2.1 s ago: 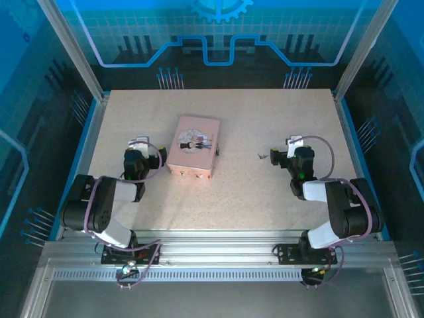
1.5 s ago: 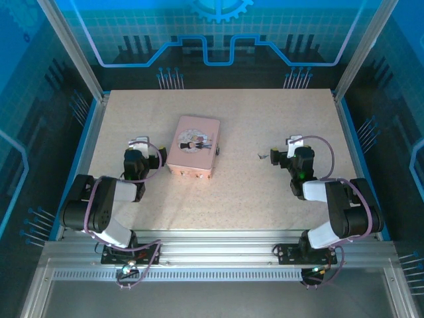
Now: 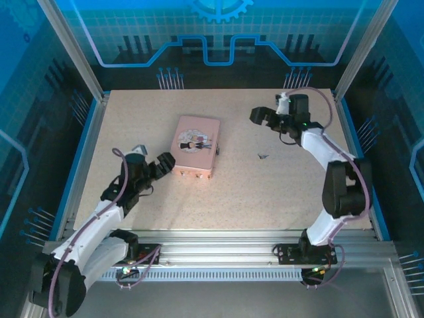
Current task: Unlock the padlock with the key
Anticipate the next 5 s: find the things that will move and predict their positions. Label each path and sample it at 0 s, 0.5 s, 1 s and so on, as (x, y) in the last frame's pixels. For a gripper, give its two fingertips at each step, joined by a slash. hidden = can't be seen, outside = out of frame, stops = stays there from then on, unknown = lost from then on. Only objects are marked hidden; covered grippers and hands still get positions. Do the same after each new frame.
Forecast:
pink tin box: (194, 146) (194, 146) (195, 147) (195, 150) (197, 153) (201, 154) (207, 153) (216, 147) stops
small padlock: (217, 151) (217, 151) (217, 153) (214, 159) (212, 166) (213, 171) (214, 172) (218, 167) stops
robot's left gripper: (154, 168)/(170, 157) (174, 184)/(191, 174) (181, 173)/(197, 164) (171, 170)/(187, 159) (168, 173)/(184, 162) (172, 172)/(187, 161) (178, 161)/(192, 152) (189, 145)/(202, 135) (190, 144)/(205, 134) (182, 140)/(196, 130) (186, 162)/(201, 154)
robot's right gripper: (251, 115)/(267, 121) (215, 113)/(229, 117) (205, 121)/(217, 123) (213, 135)/(224, 136) (211, 127)/(223, 127) (208, 135)/(218, 135) (226, 152)/(237, 152) (235, 146)/(247, 147) (236, 144)/(250, 146) (238, 145)/(252, 148) (244, 149)/(257, 150)

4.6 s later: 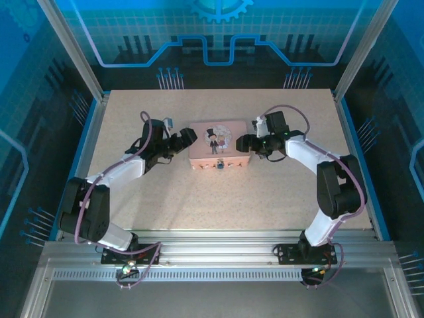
small silver keys: (263, 156) (263, 156) (263, 156) (263, 156) (263, 157) (258, 150) (251, 140) (237, 145) stops
robot's left gripper: (181, 146)/(195, 136) (187, 167)/(203, 160) (192, 179)/(209, 173) (192, 183)/(208, 176) (191, 184)/(207, 177) (193, 178)/(209, 171) (208, 152)/(219, 147) (223, 144)/(230, 140) (229, 144)/(234, 142) (233, 144)/(234, 143) (233, 145)/(234, 145)
robot's right gripper: (237, 147)/(250, 149) (249, 148)/(262, 150) (260, 157)/(267, 158) (261, 156)/(267, 158) (264, 155)/(264, 155) (267, 144)/(267, 145) (254, 137)/(254, 137) (240, 143)/(240, 143) stops

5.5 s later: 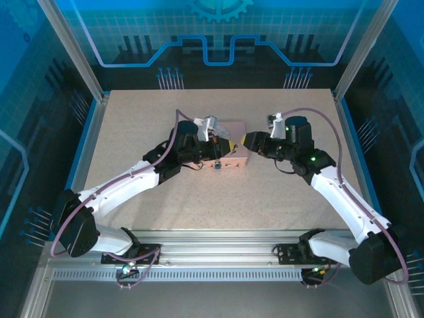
small silver keys: (234, 149) (231, 157) (233, 159) (233, 159) (231, 159) (230, 157) (229, 154) (230, 155) (229, 155) (233, 152) (237, 149)
robot's left gripper: (232, 146)/(232, 145) (229, 152)/(230, 152) (232, 156)/(232, 156) (232, 156)/(232, 156) (230, 153)/(232, 153) (224, 151)/(228, 150) (227, 148)/(227, 148) (227, 149)/(227, 149) (227, 149)/(227, 149) (225, 149)/(227, 149) (203, 163)/(218, 159)
robot's right gripper: (242, 140)/(249, 143) (246, 145)/(249, 146) (239, 152)/(240, 151) (235, 158)/(236, 157) (235, 158)/(235, 158) (234, 154)/(234, 153) (233, 152)/(233, 152) (232, 152)/(234, 151) (231, 154)/(232, 153) (232, 155)/(232, 155) (241, 149)/(241, 149)

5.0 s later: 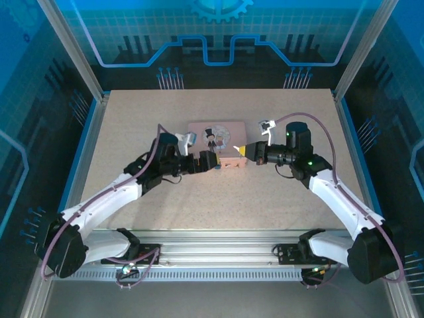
small padlock: (217, 164) (217, 164) (218, 164) (218, 164) (220, 163) (224, 160) stops
small silver keys: (237, 149) (249, 148) (251, 144) (253, 140) (254, 138) (253, 138) stops
robot's left gripper: (202, 163)/(218, 160) (208, 174)/(225, 173) (214, 166)/(231, 168) (215, 165)/(232, 168) (221, 166)/(233, 169) (224, 164)/(232, 165) (226, 163)/(235, 164) (227, 162)/(237, 164) (228, 163)/(234, 163) (226, 163)/(227, 163) (226, 165)/(227, 165)
robot's right gripper: (241, 149)/(241, 149) (251, 147)/(251, 147) (259, 143)/(259, 143) (257, 139)/(257, 139) (256, 139)/(256, 139) (255, 138)/(255, 138) (253, 139)/(254, 139) stops

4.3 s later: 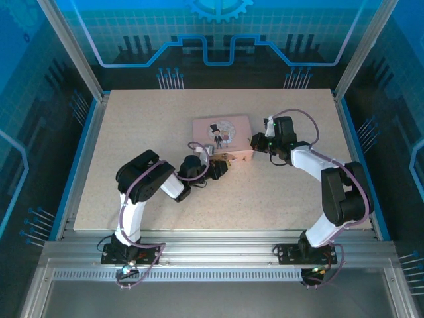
small silver keys: (250, 141) (252, 141) (254, 142) (256, 142) (253, 145) (252, 146) (251, 146) (251, 146) (251, 146) (252, 153) (246, 162)
robot's right gripper: (252, 141)/(252, 141) (251, 142)/(252, 142) (255, 141)/(255, 141) (257, 141)/(258, 141) (255, 146)/(256, 146) (253, 147)/(253, 147) (252, 147)/(252, 147) (252, 147)/(252, 147) (253, 146)/(254, 146) (258, 148)/(259, 148) (249, 162)/(249, 162)

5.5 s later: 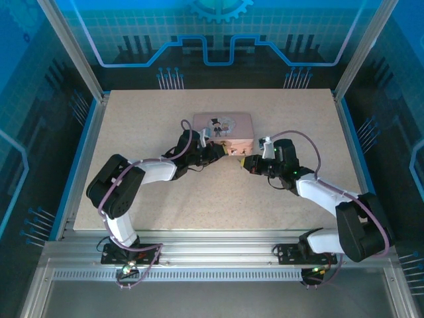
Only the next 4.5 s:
small silver keys: (240, 162) (236, 162) (234, 162) (232, 162) stops
robot's right gripper: (242, 162)/(242, 162) (236, 160)/(237, 160) (231, 161)/(231, 161) (232, 161)/(232, 161) (233, 161)/(233, 161) (232, 160)/(232, 161) (232, 157)/(232, 157) (231, 154)/(231, 155) stops

